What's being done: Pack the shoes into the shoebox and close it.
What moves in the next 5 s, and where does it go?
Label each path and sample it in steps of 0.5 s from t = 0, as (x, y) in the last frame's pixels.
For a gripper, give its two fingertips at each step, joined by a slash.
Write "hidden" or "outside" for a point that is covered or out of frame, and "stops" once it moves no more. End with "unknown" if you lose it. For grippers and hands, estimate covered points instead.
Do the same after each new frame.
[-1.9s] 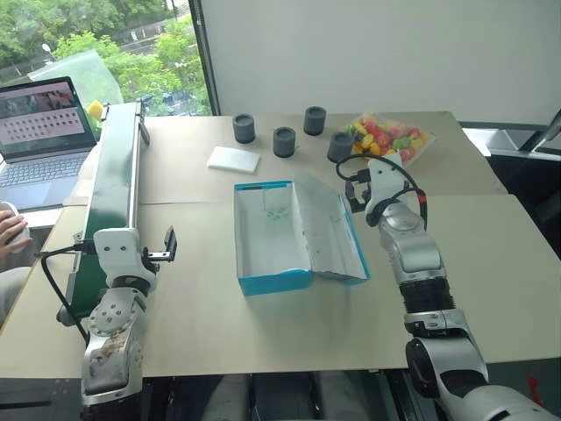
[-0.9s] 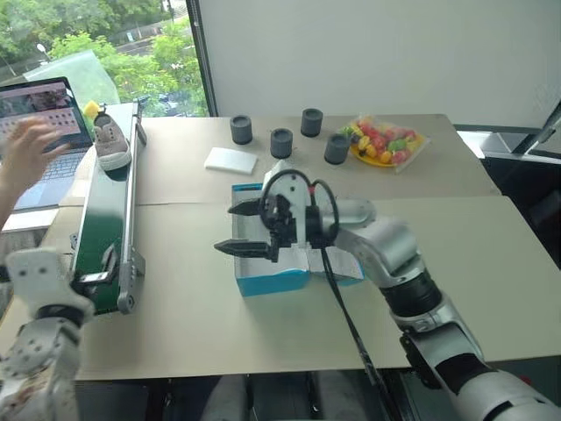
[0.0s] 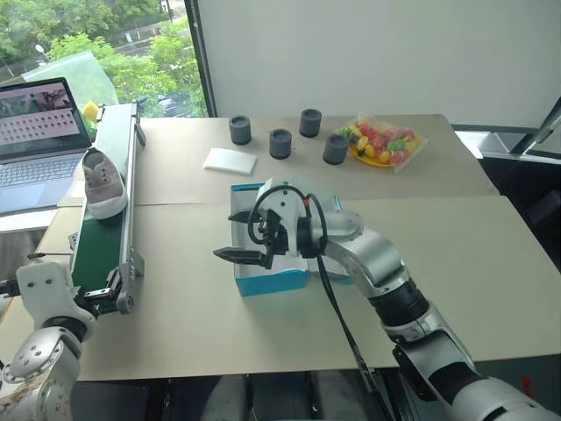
gray sneaker with white sole: (104, 185) (100, 214) (96, 236) (87, 249) (84, 249) (84, 248) (158, 210) (222, 182) (230, 184) (229, 181) (265, 180)
left gripper: (68, 275)/(118, 268) (70, 268)/(120, 262) (71, 269)/(122, 263) (84, 268)/(116, 263) (89, 266)/(112, 262) (91, 262)/(111, 259) (162, 233)/(181, 233) (222, 212)/(240, 215) (229, 214)/(246, 217) (225, 213)/(248, 218) (224, 214)/(252, 227)
right gripper: (228, 218)/(213, 253) (230, 217)/(215, 250) (231, 212)/(215, 245) (234, 207)/(216, 239) (238, 203)/(219, 233) (240, 200)/(221, 230) (226, 180)/(227, 205) (221, 167)/(237, 187) (226, 170)/(237, 182) (228, 170)/(235, 178) (270, 166)/(273, 173)

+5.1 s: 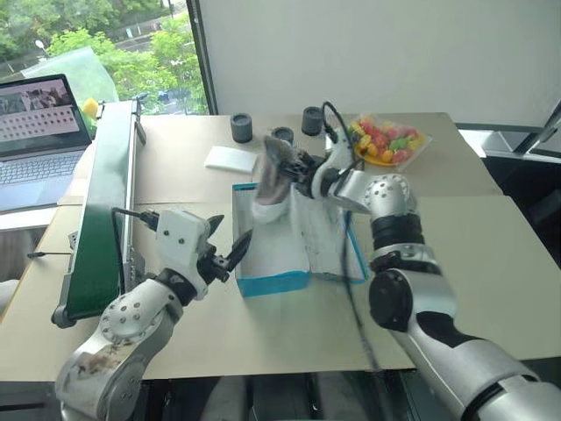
gray sneaker with white sole: (274, 180) (279, 224) (280, 233) (278, 231) stops
gray sneaker with white sole: hidden hidden hidden hidden hidden (34, 169) (68, 180) (94, 194) (90, 222) (87, 251) (92, 247)
left gripper: (224, 215)/(252, 229) (210, 228)/(237, 248) (207, 221)/(235, 241) (197, 213)/(227, 231) (187, 204)/(219, 220) (132, 220)/(173, 224) (100, 246)/(145, 245) (73, 268)/(123, 261) (69, 273)/(117, 268) (65, 278)/(110, 275) (82, 265)/(112, 263)
right gripper: (280, 165)/(283, 172) (278, 208)/(281, 214) (276, 207)/(276, 213) (272, 186)/(269, 192) (269, 165)/(262, 171) (255, 166)/(244, 178) (249, 187)/(231, 208) (245, 207)/(224, 237) (241, 212)/(224, 246) (237, 218)/(224, 254) (233, 209)/(224, 243)

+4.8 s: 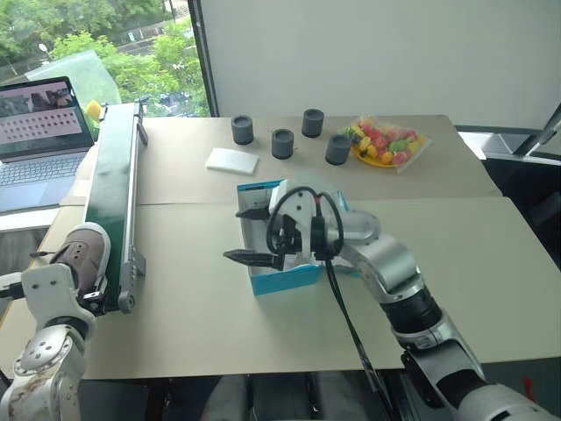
gray sneaker with white sole: (83, 260) (104, 227) (125, 195) (187, 171) (196, 181) (200, 189) (199, 202) (214, 239) (226, 264) stops
left gripper: (72, 278)/(103, 275) (97, 246)/(124, 244) (122, 214)/(144, 213) (181, 189)/(202, 188) (191, 194)/(213, 194) (191, 194)/(215, 195) (181, 183)/(221, 196) (177, 181)/(224, 197) (174, 194)/(220, 209) (184, 253)/(222, 250) (193, 272)/(223, 263)
right gripper: (235, 215)/(223, 253) (229, 201)/(226, 226) (223, 187)/(229, 199) (201, 143)/(216, 170) (199, 160)/(219, 183) (202, 169)/(221, 192) (204, 169)/(222, 192) (204, 169)/(223, 192) (203, 169)/(222, 191) (245, 168)/(250, 174) (245, 169)/(251, 175)

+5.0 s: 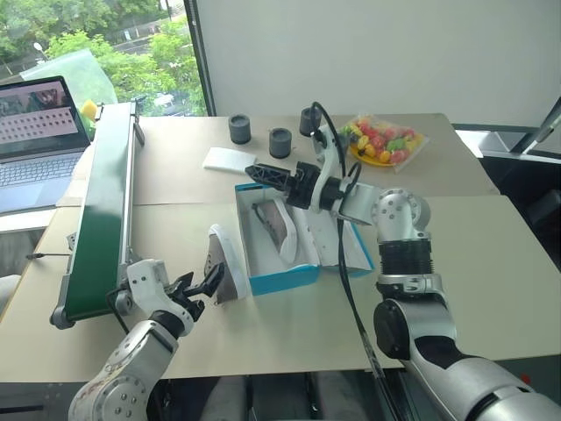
gray sneaker with white sole: (226, 264) (229, 261) (228, 261) (212, 231) (197, 201) (198, 195) (201, 194) (199, 192) (202, 188) (223, 176) (244, 165)
left gripper: (193, 272)/(223, 263) (209, 283)/(238, 275) (222, 275)/(237, 272) (210, 250)/(224, 250) (199, 226)/(210, 228) (200, 221)/(212, 224) (204, 220)/(216, 223) (206, 218)/(218, 222) (208, 216)/(222, 221) (207, 210)/(229, 219) (207, 203)/(237, 218)
right gripper: (245, 169)/(251, 175) (246, 168)/(252, 175) (248, 168)/(254, 175) (239, 175)/(245, 182) (230, 183)/(236, 189) (227, 189)/(233, 192) (223, 195)/(229, 189) (207, 192)/(215, 191) (212, 186)/(215, 191) (233, 175)/(236, 181) (253, 164)/(257, 170)

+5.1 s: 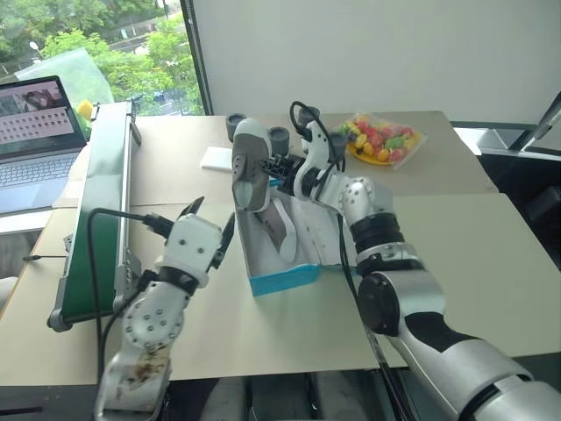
gray sneaker with white sole: (279, 228) (278, 228) (277, 229) (272, 239) (271, 234) (275, 233) (271, 233) (274, 233) (269, 233) (268, 233) hidden
gray sneaker with white sole: (252, 166) (263, 198) (275, 230) (258, 255) (260, 254) (265, 253) (262, 253) (264, 253) (260, 253) (259, 253) hidden
blue shoebox with hinged lid: (300, 233) (299, 234) (299, 234) (293, 244) (291, 238) (295, 236) (292, 237) (294, 236) (296, 229) (272, 229) (264, 238)
left gripper: (204, 196)/(234, 212) (188, 216)/(216, 235) (172, 236)/(197, 257) (179, 234)/(202, 257) (177, 229)/(201, 252) (180, 227)/(202, 249) (178, 240)/(200, 261) (171, 256)/(191, 278) stops
right gripper: (259, 163)/(263, 169) (269, 191)/(272, 198) (279, 219)/(280, 226) (259, 239)/(261, 247) (249, 217)/(246, 229) (277, 197)/(279, 202) (317, 279)/(316, 283) (337, 275)/(335, 281) (353, 250)/(350, 254) (310, 227)/(307, 232) (259, 198)/(256, 202)

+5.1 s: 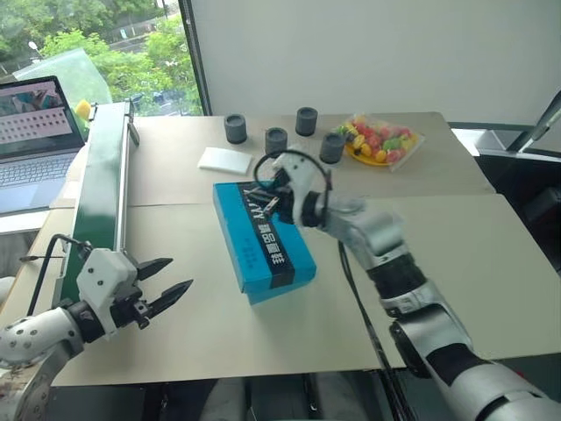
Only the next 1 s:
left gripper: (173, 260)/(194, 280) (170, 259)/(192, 278) (162, 251)/(188, 267)
right gripper: (249, 191)/(246, 196) (235, 227)/(232, 232) (285, 167)/(284, 171)

